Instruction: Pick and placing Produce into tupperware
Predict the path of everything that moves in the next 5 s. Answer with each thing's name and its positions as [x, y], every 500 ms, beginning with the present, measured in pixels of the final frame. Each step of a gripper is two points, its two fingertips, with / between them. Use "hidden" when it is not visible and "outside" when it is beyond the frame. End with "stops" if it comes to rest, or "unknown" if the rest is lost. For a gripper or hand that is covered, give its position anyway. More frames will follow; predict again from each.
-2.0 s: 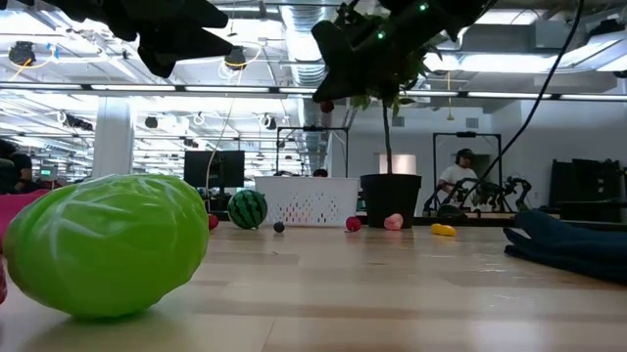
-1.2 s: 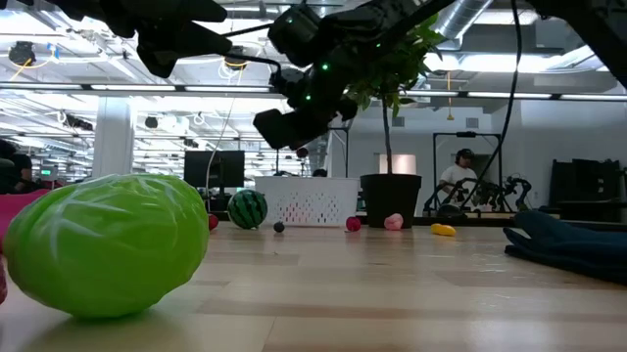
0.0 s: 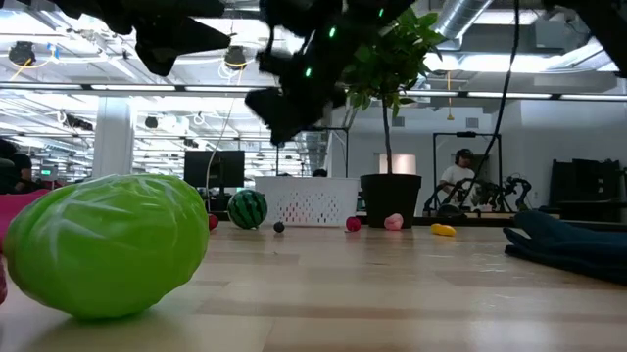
robot's left gripper: [230, 40]/[223, 13] outside outside [223, 7]/outside [228, 6]/outside [232, 39]/[213, 14] [240, 60]/[227, 40] [237, 99]/[233, 83] [233, 112]/[239, 100] [241, 100]/[243, 83] [242, 97]/[243, 79]
robot's right gripper: [277, 141]/[285, 138] [320, 62]/[325, 65] outside outside outside outside [494, 30]/[483, 45] [466, 113]/[468, 123] [505, 145]/[513, 155] [536, 178]/[549, 186] [537, 211]/[550, 215]

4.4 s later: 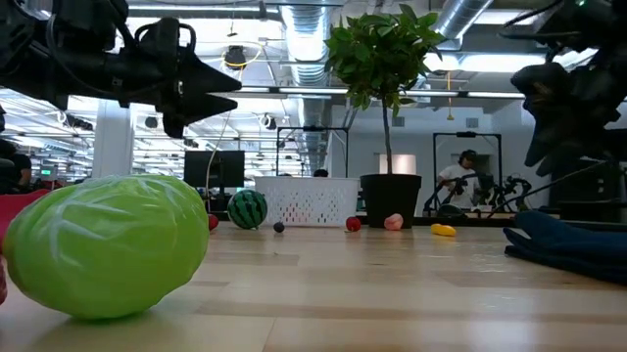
robot's right gripper: [530, 167]/[541, 176] [535, 206]/[548, 211] [528, 220]/[540, 223] [529, 224]/[541, 227] [527, 223]/[539, 226] [533, 229]/[546, 232] [536, 239]/[548, 241] [513, 225]/[520, 226] [418, 168]/[423, 171] [341, 167]/[346, 168] [305, 145]/[311, 145]

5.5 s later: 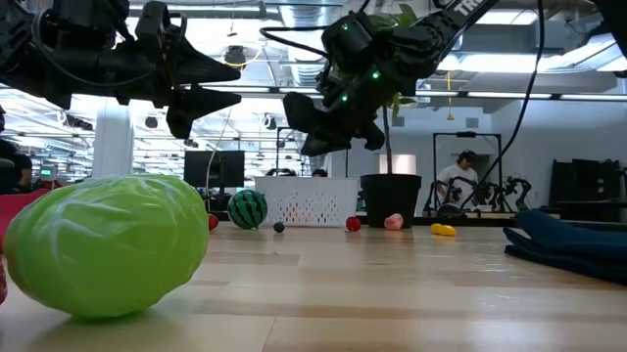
robot's left gripper: [242, 97]/[241, 77] [242, 97]/[242, 77] [242, 97]/[240, 76] [242, 94]/[240, 73] [242, 93]/[239, 71] [243, 90]/[240, 69] [243, 92]/[240, 71] [243, 92]/[240, 72] [242, 90]/[239, 69] [252, 107]/[254, 88] [242, 104]/[244, 92]
robot's right gripper: [303, 152]/[309, 153] [298, 150]/[314, 154] [278, 131]/[294, 135] [296, 71]/[299, 84] [381, 17]/[372, 37] [425, 34]/[413, 53] [424, 112]/[422, 123] [448, 58]/[433, 74] [494, 47]/[474, 63] [524, 49]/[498, 70] [530, 86]/[505, 107]

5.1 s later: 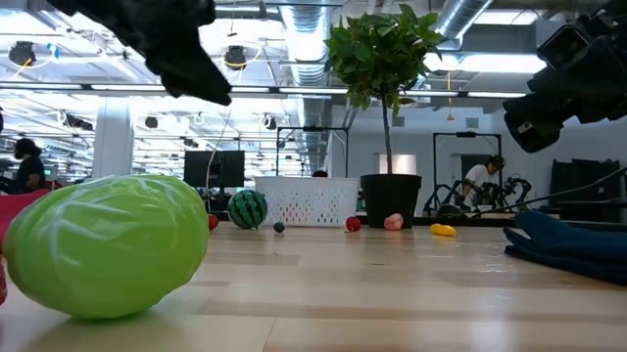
robot's left gripper: [232, 102]/[231, 92] [214, 120]/[216, 111] [216, 131]/[231, 115] [180, 170]/[207, 153] [157, 165]/[189, 153] [177, 169]/[209, 157] [168, 173]/[218, 162] [155, 191]/[212, 183] [147, 202]/[205, 198] [142, 219]/[201, 218] [143, 228]/[201, 228]
robot's right gripper: [530, 87]/[505, 107] [530, 88]/[505, 109] [533, 97]/[508, 117] [534, 101]/[509, 121] [536, 107]/[510, 127] [538, 116]/[513, 135] [540, 122]/[515, 140] [540, 122]/[515, 140] [543, 130]/[518, 147] stops

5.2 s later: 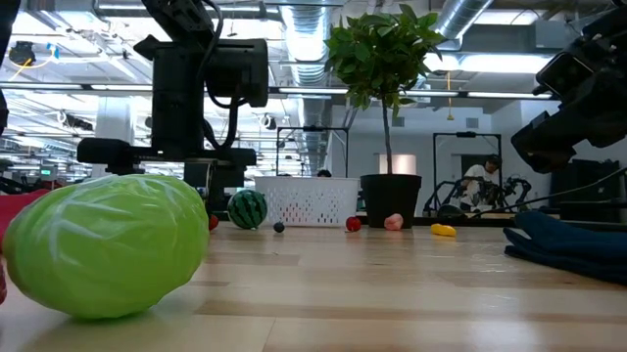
green starfruit: hidden hidden hidden hidden [194, 211] [200, 199] [213, 177] [244, 154] [263, 140] hidden hidden
robot's left gripper: [144, 228]/[202, 227] [152, 228]/[194, 227] [156, 228]/[200, 227] [163, 228]/[202, 227] [176, 222]/[209, 220] [177, 214]/[211, 211] [200, 186]/[231, 180] [240, 159]/[265, 153] [259, 150]/[279, 142] [269, 160]/[290, 151] [270, 160]/[292, 150]

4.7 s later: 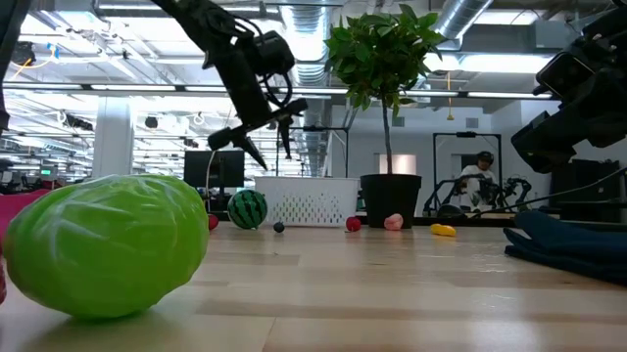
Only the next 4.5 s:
robot's left gripper: [268, 168]/[289, 159] [267, 161]/[291, 151] [241, 162]/[268, 152] [196, 179]/[227, 177] [191, 202]/[225, 199] [187, 217]/[222, 212] [180, 230]/[215, 227] [186, 229]/[209, 227] [190, 239]/[191, 239] [194, 231]/[194, 231]

